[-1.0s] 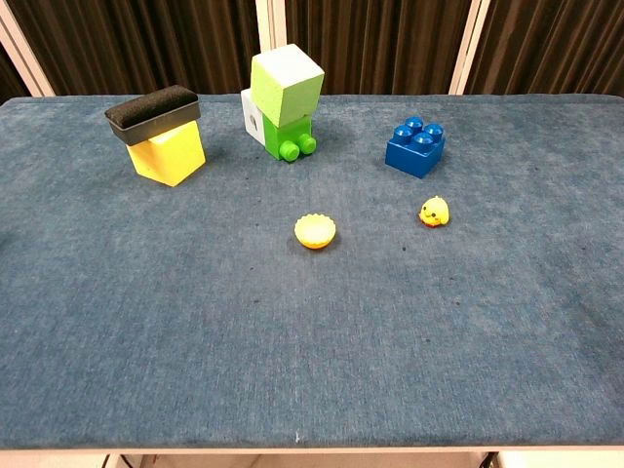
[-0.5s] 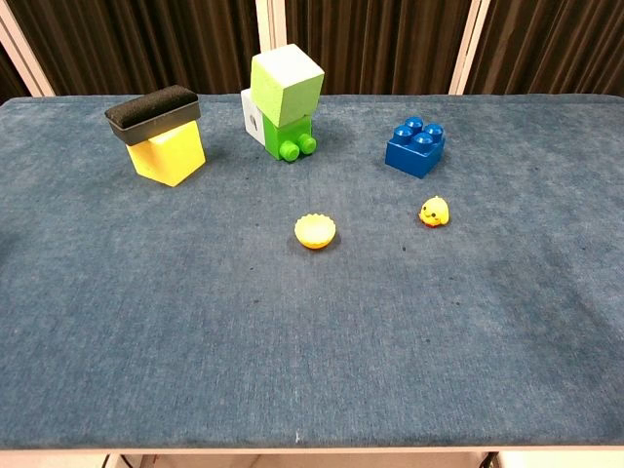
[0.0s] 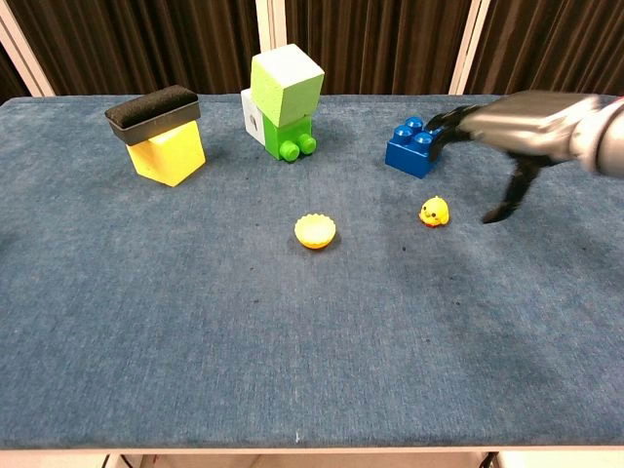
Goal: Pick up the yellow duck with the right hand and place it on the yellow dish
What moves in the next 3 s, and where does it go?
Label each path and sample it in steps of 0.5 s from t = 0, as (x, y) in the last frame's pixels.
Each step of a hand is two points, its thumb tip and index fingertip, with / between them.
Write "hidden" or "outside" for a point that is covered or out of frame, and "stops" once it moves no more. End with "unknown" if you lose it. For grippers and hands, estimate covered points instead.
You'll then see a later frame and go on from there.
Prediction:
yellow toy duck: (434, 212) (434, 212) (425, 198) (386, 189) (332, 213) (317, 223) (315, 226)
right robot hand: (485, 220)/(431, 159) (449, 224)/(425, 196) (437, 211)/(419, 185) (399, 203)/(378, 176) (347, 225)/(325, 200) (341, 218)/(302, 175) (353, 196)/(291, 125)

